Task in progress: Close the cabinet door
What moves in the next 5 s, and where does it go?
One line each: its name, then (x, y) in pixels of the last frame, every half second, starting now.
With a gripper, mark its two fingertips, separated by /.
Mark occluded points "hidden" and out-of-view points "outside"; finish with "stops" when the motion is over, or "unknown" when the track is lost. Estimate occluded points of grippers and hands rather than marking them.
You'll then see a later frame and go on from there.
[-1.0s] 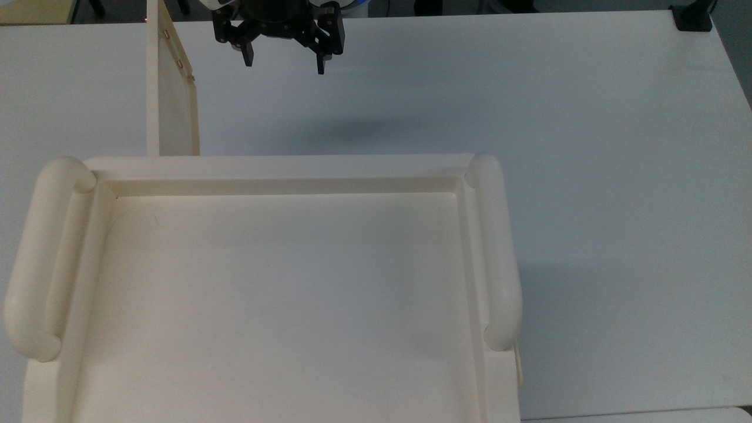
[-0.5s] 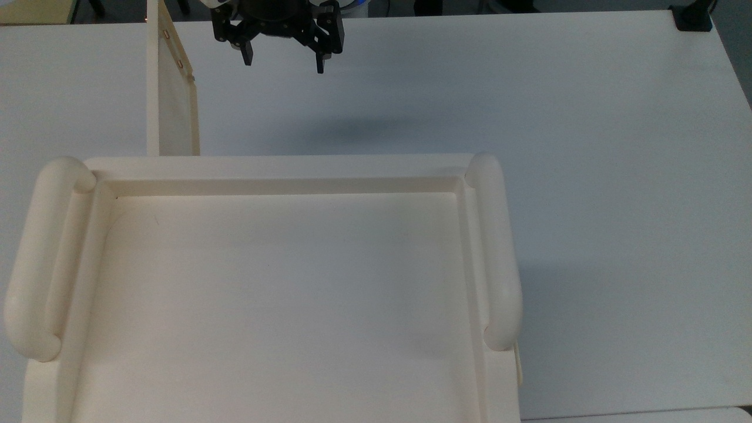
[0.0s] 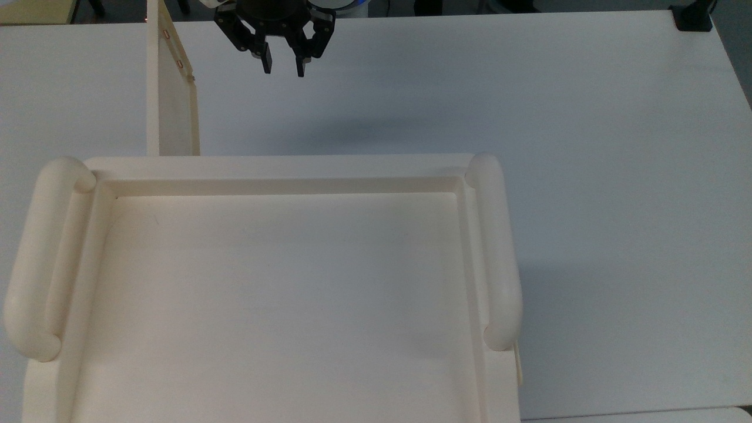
cream cabinet door: (174, 115) (174, 115) (174, 115) (174, 115) (174, 115) (190, 123) (289, 169) hidden hidden hidden hidden
gripper: (269, 68)/(301, 71) (279, 63)/(280, 63) (251, 31)/(252, 32) (151, 24)/(152, 24) (91, 68)/(92, 68) (141, 88)/(142, 88) (272, 113)/(273, 113) (267, 146)/(267, 146) (263, 132)/(264, 132) (244, 67)/(245, 67) (258, 50)/(262, 50)

